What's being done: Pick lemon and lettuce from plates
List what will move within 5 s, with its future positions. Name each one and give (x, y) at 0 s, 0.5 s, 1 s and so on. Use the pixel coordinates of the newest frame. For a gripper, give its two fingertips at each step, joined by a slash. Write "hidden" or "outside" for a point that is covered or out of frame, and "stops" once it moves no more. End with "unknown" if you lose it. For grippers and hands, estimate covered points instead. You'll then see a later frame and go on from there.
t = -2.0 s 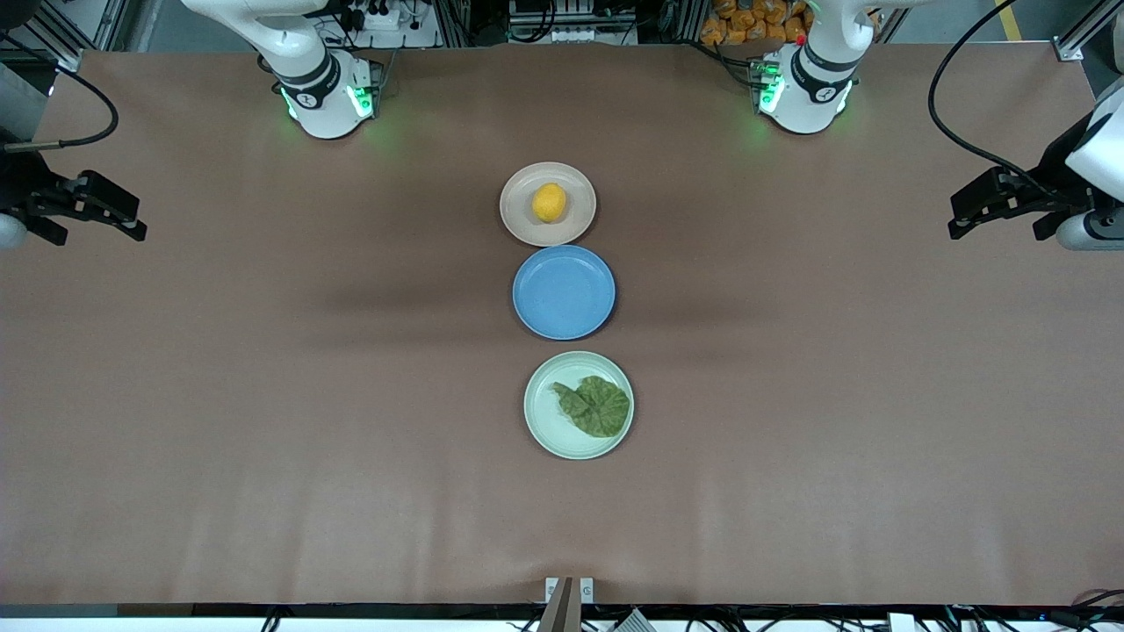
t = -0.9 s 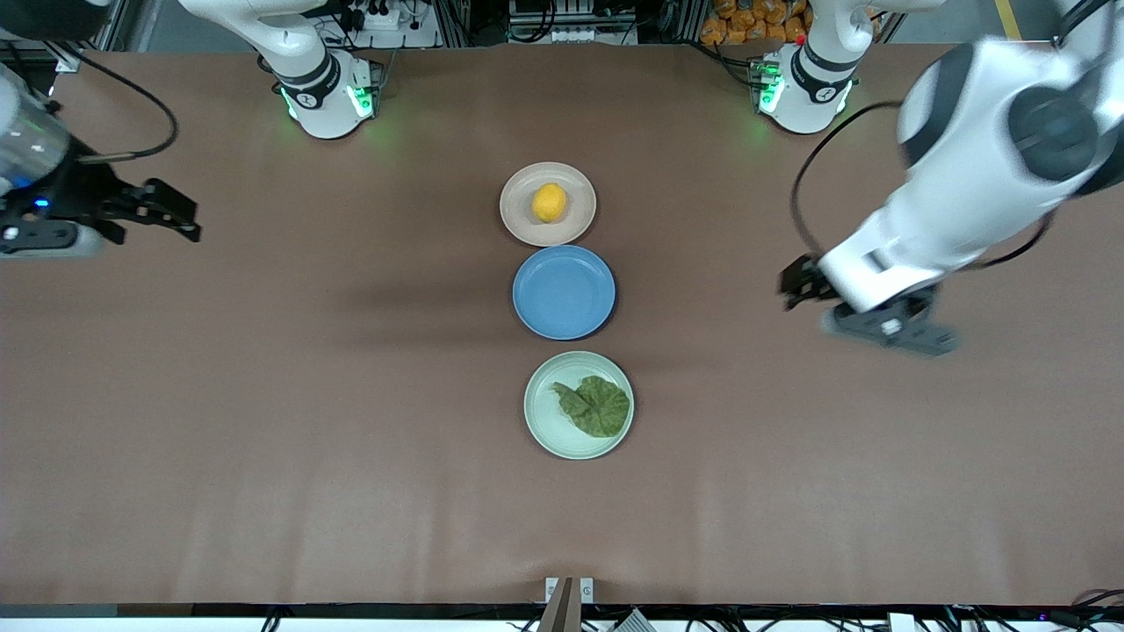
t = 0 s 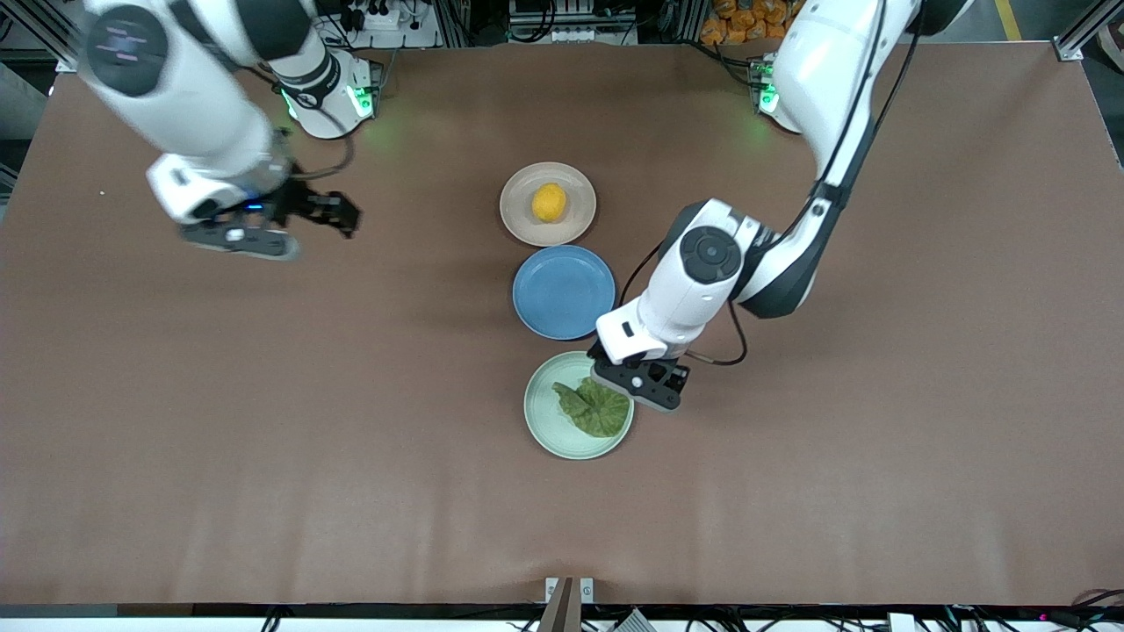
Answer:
yellow lemon: (550, 202) (550, 202) (550, 202) (550, 202) (550, 202) (551, 202) (530, 220) (465, 254) (380, 283) (295, 311) (271, 330)
green lettuce leaf: (594, 406) (594, 406) (594, 406) (594, 406) (594, 406) (594, 407) (601, 411) (630, 412) (691, 410) (752, 407) (776, 405)
robot's left gripper: (600, 373)/(649, 396) (577, 389)/(622, 413) (565, 388)/(607, 411) (572, 392)/(615, 414) (577, 394)/(614, 414) (584, 400)/(608, 412) (596, 409)/(607, 415) (610, 407)/(620, 411) (624, 404)/(629, 406) (733, 401)/(738, 402) (836, 396)/(845, 397)
robot's right gripper: (287, 222)/(348, 232) (404, 222)/(456, 236) (474, 218)/(521, 229) (514, 204)/(558, 214) (524, 198)/(565, 205) (539, 202)/(569, 207) (519, 217)/(549, 224) (445, 241)/(477, 249) (359, 282)/(394, 287) (278, 315)/(314, 315) (220, 340)/(256, 335)

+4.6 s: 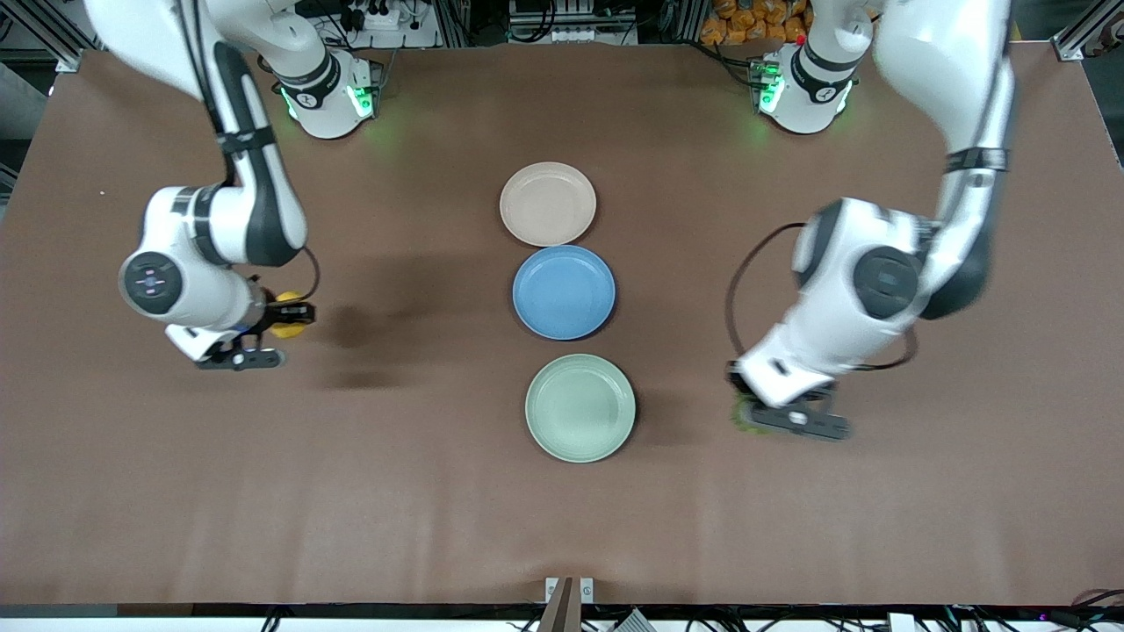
yellow lemon: (286, 314) (269, 332) (252, 350) stops
green lettuce leaf: (759, 407) (778, 405) (797, 403) (807, 400) stops
robot's left gripper: (749, 401)/(754, 402) (835, 395)/(845, 396) (808, 392)/(823, 394) (804, 400)/(854, 407) (852, 399)/(911, 406) (935, 374)/(1005, 377) (974, 319)/(1051, 321) (991, 274)/(1073, 276) (982, 255)/(1062, 256) (969, 240)/(1048, 243) (967, 231)/(1045, 234)
robot's right gripper: (272, 319)/(307, 318) (217, 341)/(252, 336) (213, 344)/(249, 339) (202, 348)/(251, 342) (186, 353)/(237, 346) (163, 324)/(214, 312) (147, 296)/(204, 286) (98, 285)/(165, 271) (65, 252)/(138, 240) stops

